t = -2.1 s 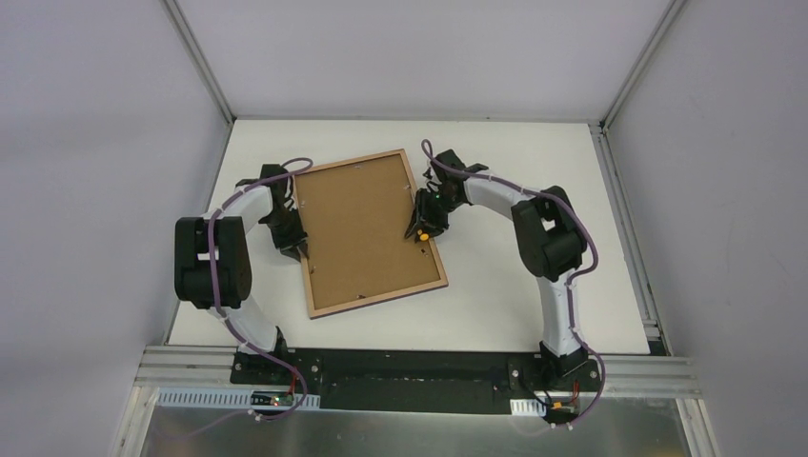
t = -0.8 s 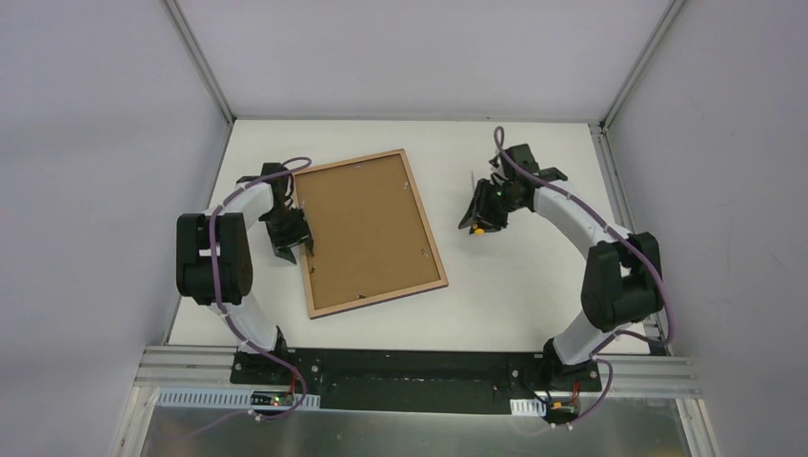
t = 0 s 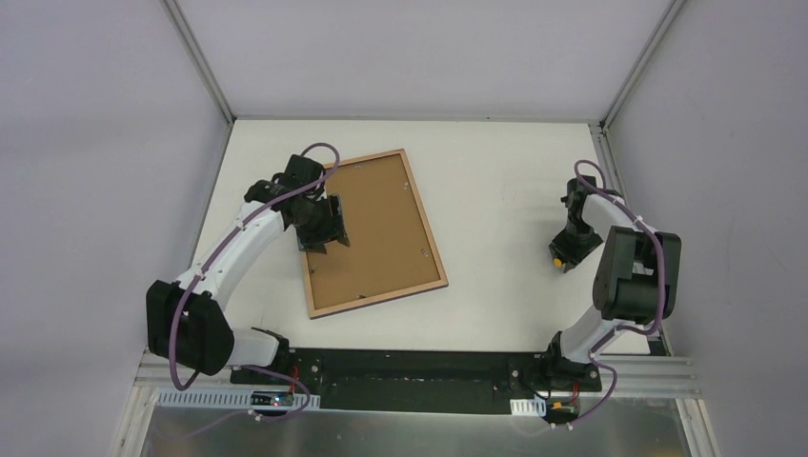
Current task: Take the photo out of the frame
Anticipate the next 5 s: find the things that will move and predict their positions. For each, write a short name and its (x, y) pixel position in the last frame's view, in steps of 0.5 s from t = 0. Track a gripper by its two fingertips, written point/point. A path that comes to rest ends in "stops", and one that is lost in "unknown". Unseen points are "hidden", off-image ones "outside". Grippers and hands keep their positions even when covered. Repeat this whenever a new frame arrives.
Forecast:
robot's left gripper: (326, 249)/(347, 243) (321, 249)/(343, 243) (321, 252)/(344, 246) (334, 256)/(356, 249) (361, 265)/(381, 252) (386, 241)/(404, 225) (393, 233)/(412, 216) (407, 214)/(426, 197) (400, 217)/(420, 204) (353, 217)/(384, 217) (388, 255)/(412, 287)
robot's right gripper: (559, 263)/(567, 270) (559, 261)/(572, 271) (553, 255)/(577, 274) (534, 238)/(565, 257) (442, 271)/(467, 278) (434, 276)/(445, 276) (436, 273)/(442, 272) (439, 263)/(445, 262) (442, 265)/(447, 264) (443, 266)/(448, 265) (439, 271)/(444, 270)

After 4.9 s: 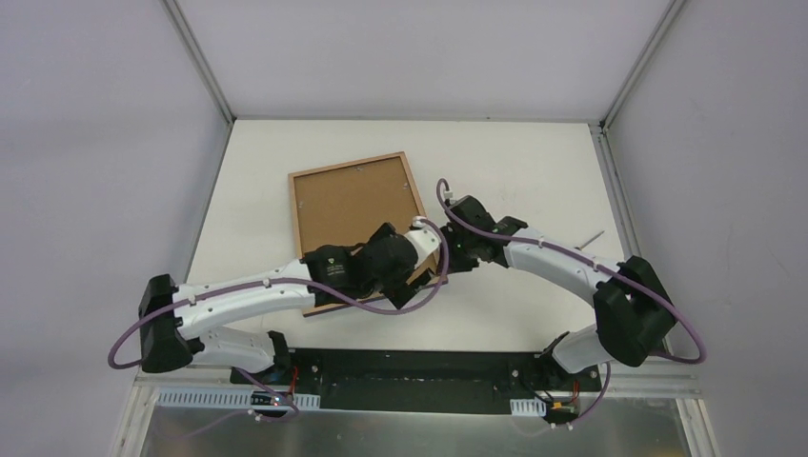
blue wooden picture frame: (361, 230) (360, 225) (360, 221) (357, 218) (356, 218) (354, 218) (350, 219) (363, 214) (392, 196) (378, 195) (331, 212)
brown backing board: (361, 230) (360, 225) (360, 221) (357, 218) (356, 218) (354, 218) (350, 219) (363, 214) (391, 197) (384, 194) hidden
robot's left gripper: (383, 254)/(409, 284) (397, 263)/(416, 295) (401, 266)/(410, 283) (400, 265)/(404, 275) (400, 264)/(404, 273) (400, 263)/(405, 273) (400, 256)/(422, 283) (373, 233)/(407, 243) (298, 207)/(337, 200) (216, 212)/(251, 199) (199, 211)/(238, 198)
robot's right gripper: (439, 271)/(444, 271) (438, 271)/(443, 272) (435, 271)/(440, 272) (422, 253)/(445, 266) (418, 220)/(436, 247) (400, 218)/(407, 234) (400, 219)/(402, 223) (411, 210)/(416, 213) (435, 190)/(442, 191) (393, 180)/(401, 176) (335, 238)/(340, 231)

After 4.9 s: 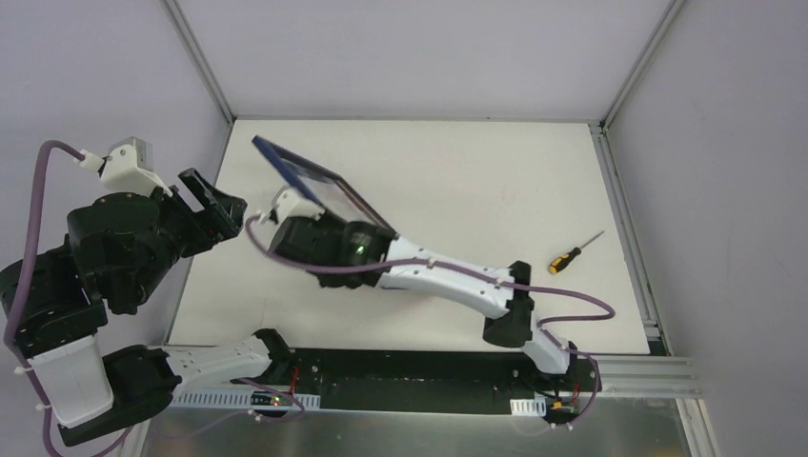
blue wooden picture frame: (330, 211) (340, 222) (327, 212) (318, 206) stops
colourful photo: (331, 211) (340, 222) (327, 212) (318, 206) stops
robot's left gripper: (203, 211)/(241, 198) (179, 213)/(218, 200) (194, 210)/(235, 199) (200, 211)/(240, 201) (204, 212)/(246, 201) (280, 238)/(322, 229) (299, 250)/(322, 224) (282, 260)/(298, 230) (286, 262)/(295, 246) (290, 261)/(295, 254) (285, 257)/(290, 251)
robot's right gripper: (343, 227)/(348, 221) (323, 260)/(326, 253) (303, 259)/(306, 251) (295, 253)/(299, 245) (285, 275)/(310, 246) (405, 296)/(441, 282) (459, 291)/(498, 288) (470, 288)/(509, 287) stops

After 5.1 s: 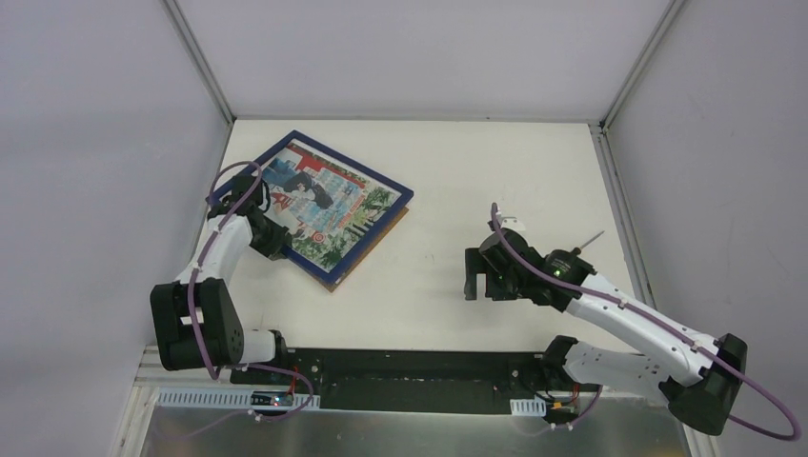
blue wooden picture frame: (311, 206) (321, 194) (327, 184) (371, 181) (393, 186) (396, 188) (396, 188) (395, 188) (394, 181) (422, 186) (490, 181)
robot's left gripper: (284, 253)/(288, 246) (282, 239)/(287, 232) (276, 221)/(281, 215) (301, 189)/(307, 184) (372, 190)/(373, 190) (320, 230)/(341, 211) (313, 243)/(335, 224) (317, 249)/(336, 231) (321, 258)/(334, 241) stops
robot's right gripper: (467, 290)/(506, 288) (466, 291)/(505, 289) (468, 289)/(507, 288) (486, 264)/(523, 276) (495, 249)/(532, 262) (473, 234)/(508, 245) (461, 205)/(492, 209) (453, 203)/(474, 204) (459, 205)/(467, 204) (479, 219)/(486, 219) (536, 228)/(543, 231)

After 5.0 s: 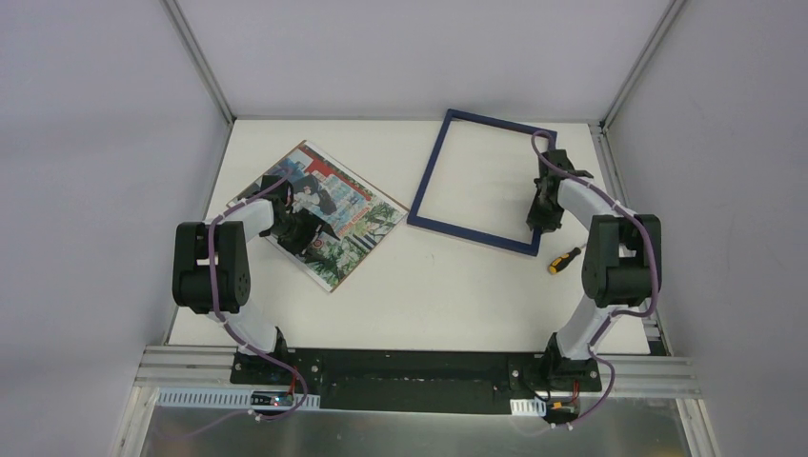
robot's left gripper: (323, 261)/(336, 242) (321, 259)/(337, 238) (315, 246)/(336, 224) (339, 251)/(364, 233) (341, 235)/(364, 216) (334, 238)/(356, 218) (333, 244)/(354, 224) (333, 245)/(354, 225) (332, 244)/(353, 225) (328, 243)/(350, 223) (307, 239)/(329, 218)
robot's right gripper: (534, 228)/(541, 231) (551, 231)/(558, 234) (528, 215)/(559, 230) (429, 213)/(456, 226) (401, 223)/(415, 236) (394, 218)/(405, 229) (394, 208)/(403, 220) (391, 203)/(399, 213) (389, 202)/(398, 216) (394, 195)/(409, 212) (397, 202)/(414, 211)

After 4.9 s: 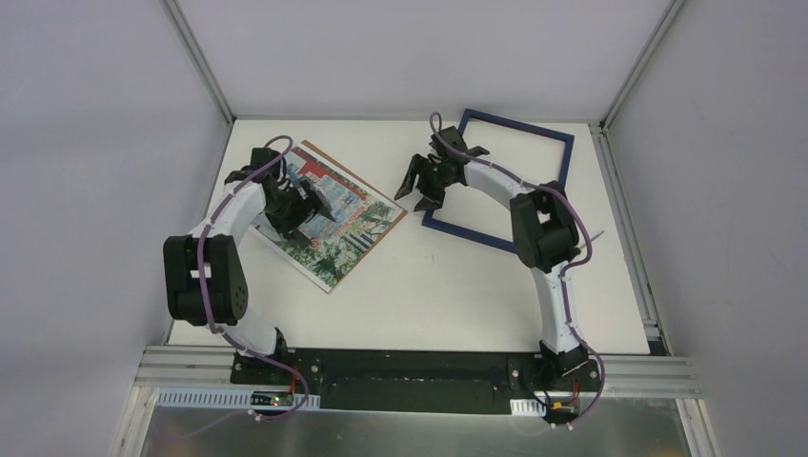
robot's left gripper: (310, 241)/(333, 220) (307, 244)/(329, 222) (313, 236)/(335, 216) (313, 243)/(334, 224) (315, 245)/(335, 225) (314, 244)/(335, 223) (291, 227)/(311, 204) (260, 242)/(270, 211) (261, 250)/(269, 217) (263, 257)/(271, 227) (264, 252)/(270, 231)
robot's right gripper: (396, 199)/(415, 209) (396, 206)/(409, 213) (396, 206)/(405, 212) (397, 204)/(405, 212) (390, 201)/(397, 210) (387, 205)/(397, 215) (378, 217)/(387, 223) (378, 221)/(388, 227) (379, 218)/(393, 227) (386, 194)/(397, 201) (366, 211)/(375, 217)

